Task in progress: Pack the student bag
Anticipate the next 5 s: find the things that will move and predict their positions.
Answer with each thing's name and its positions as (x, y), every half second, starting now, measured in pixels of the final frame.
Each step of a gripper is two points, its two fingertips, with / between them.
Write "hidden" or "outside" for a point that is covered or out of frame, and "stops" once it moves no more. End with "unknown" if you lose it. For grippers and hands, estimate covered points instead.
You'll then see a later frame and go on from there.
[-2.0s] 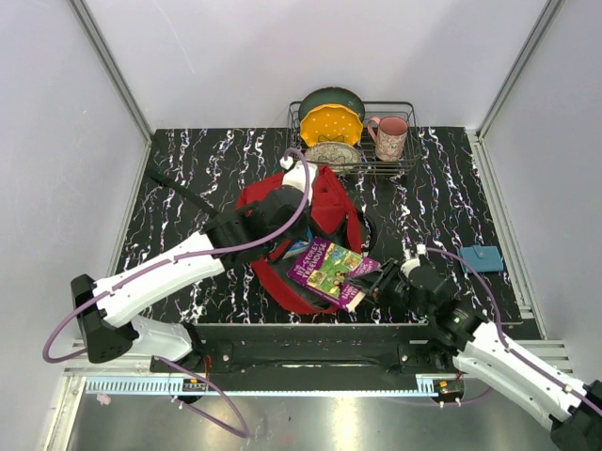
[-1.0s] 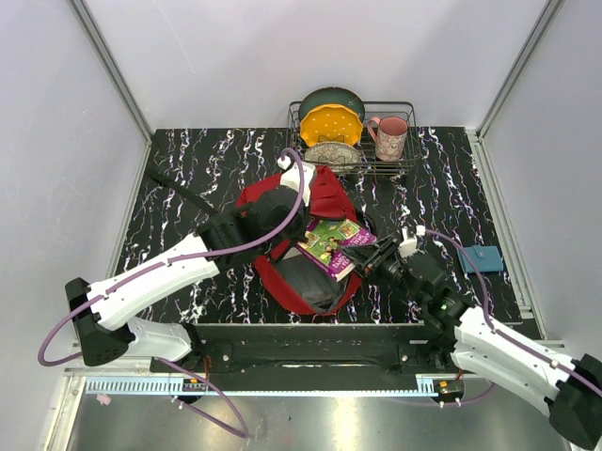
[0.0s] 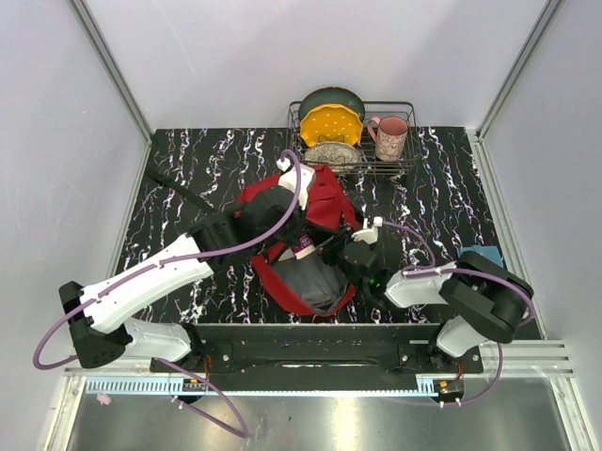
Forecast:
purple paperback book: (303, 227) hidden (293, 236) (295, 240) hidden hidden hidden (297, 237) hidden (304, 221) hidden
robot's left gripper: (304, 223)/(304, 223) (306, 224)/(306, 224) (303, 224)/(303, 224) (301, 225)/(301, 225) (301, 225)/(301, 225) (298, 225)/(298, 225) (298, 225)/(298, 225) (298, 224)/(298, 224) (300, 225)/(300, 225) (300, 225)/(300, 225) (299, 240)/(314, 247)
robot's right gripper: (307, 230)/(310, 234) (294, 219)/(297, 224) (290, 232)/(298, 243) (298, 243)/(305, 252) (297, 242)/(300, 246) (292, 235)/(300, 246) (296, 246)/(305, 259) (294, 233)/(300, 240) (303, 245)/(308, 252) (305, 243)/(311, 251) (360, 256)/(366, 264)

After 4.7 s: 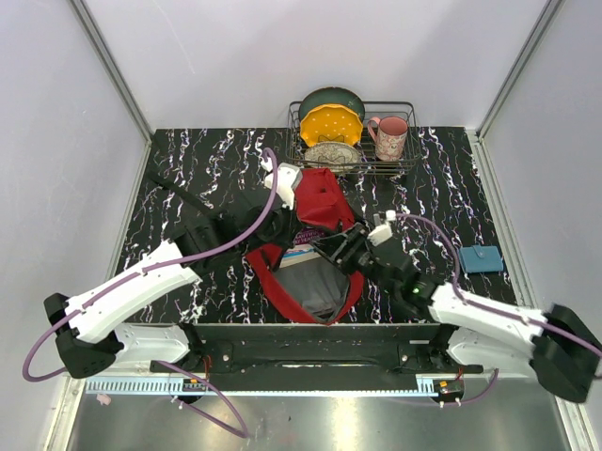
robot's left gripper: (301, 226)/(301, 226) (286, 251)/(314, 264) (252, 239)/(285, 245) (226, 263)/(255, 254) (232, 266)/(256, 253) (242, 269)/(262, 256) (245, 267)/(260, 257) (245, 271)/(259, 261) (245, 273)/(259, 263) (246, 272)/(258, 264) (251, 269)/(261, 261)
robot's right gripper: (313, 241)/(320, 249) (393, 257)/(401, 266) (336, 253)/(350, 255) (291, 282)/(298, 282) (268, 286)/(277, 287) (265, 280)/(271, 281) (260, 276)/(269, 278) (265, 271)/(269, 272) (262, 273)/(266, 274) (264, 275)/(264, 275) (264, 282)/(264, 282)

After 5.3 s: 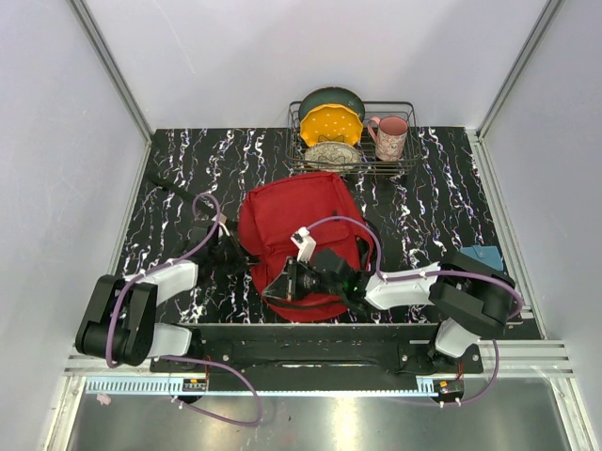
robot's left gripper: (258, 261)/(258, 261) (252, 240)/(252, 240) (232, 239)/(252, 226) (238, 282)/(256, 267) (256, 283)/(274, 269) (268, 273)/(271, 271) (260, 271)/(261, 270) (240, 263)/(240, 263) (221, 262)/(232, 253) (226, 245)/(250, 242) (278, 273)/(302, 296)
robot's right gripper: (264, 292)/(264, 292) (274, 292)/(274, 292) (289, 286)/(289, 286) (291, 283)/(291, 283) (292, 284)/(292, 284) (301, 287)/(301, 287) (323, 284)/(323, 284) (338, 282)/(338, 282) (336, 281)/(336, 281) (324, 281)/(324, 281) (327, 278)/(327, 278)

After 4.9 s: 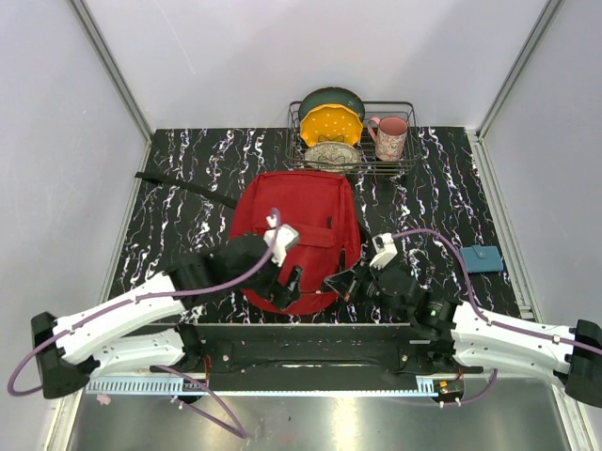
robot's left gripper: (274, 273)/(299, 295) (286, 271)/(308, 297) (295, 289)/(300, 295) (294, 295)/(294, 295) (293, 299)/(293, 299) (279, 301)/(289, 306) (294, 279)/(317, 295) (307, 311)/(314, 316) (313, 319)/(316, 321) stops
robot's right gripper: (327, 279)/(327, 279) (330, 278)/(330, 278) (331, 277)/(331, 277) (343, 278)/(343, 278) (356, 260)/(356, 260) (357, 248)/(357, 248) (336, 258)/(345, 261) (340, 282)/(342, 283) (344, 289)/(348, 291) (336, 279)/(345, 283) (336, 283)/(345, 286)

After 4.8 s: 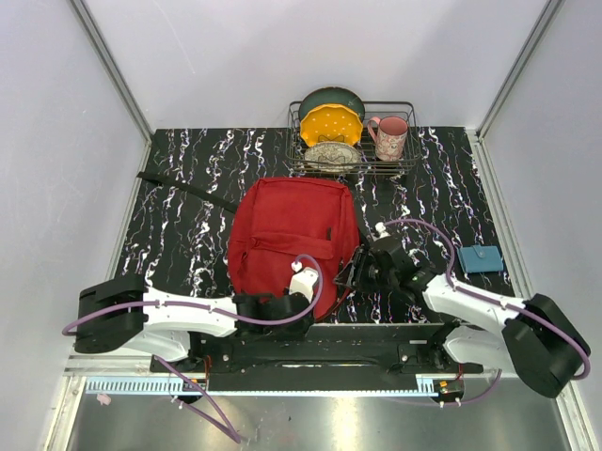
robot's left gripper: (309, 317)/(313, 320) (309, 317)/(313, 320) (309, 317)/(313, 319) (309, 317)/(313, 319) (309, 317)/(312, 319) (308, 317)/(313, 320) (310, 314)/(325, 323) (323, 314)/(323, 314) (322, 315)/(322, 315) (301, 305)/(327, 319) (271, 274)/(303, 284)
robot's right gripper: (335, 281)/(346, 284) (337, 283)/(343, 285) (337, 276)/(342, 278) (338, 284)/(343, 286) (336, 286)/(337, 286) (343, 284)/(343, 284) (350, 279)/(350, 279) (352, 264)/(352, 264) (357, 243)/(357, 243) (354, 237)/(362, 240) (352, 243)/(371, 253)

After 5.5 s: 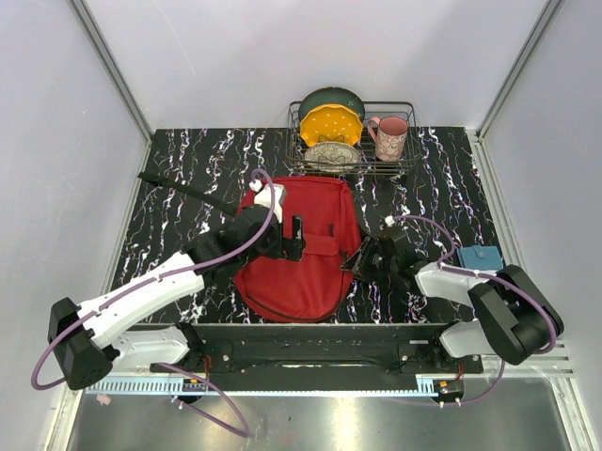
robot's left gripper: (272, 236)/(303, 243) (304, 220)/(335, 226) (318, 225)/(344, 229) (330, 232)/(342, 233) (333, 233)/(338, 234) (333, 234)/(333, 234) (324, 229)/(324, 229) (312, 231)/(312, 231) stops
robot's right gripper: (341, 267)/(347, 271) (345, 269)/(345, 269) (345, 269)/(345, 269) (346, 270)/(346, 270) (346, 270)/(346, 270) (347, 270)/(347, 270) (353, 270)/(353, 270) (354, 257)/(367, 266) (341, 247)/(350, 253) (331, 240)/(340, 246) (333, 246)/(336, 248)

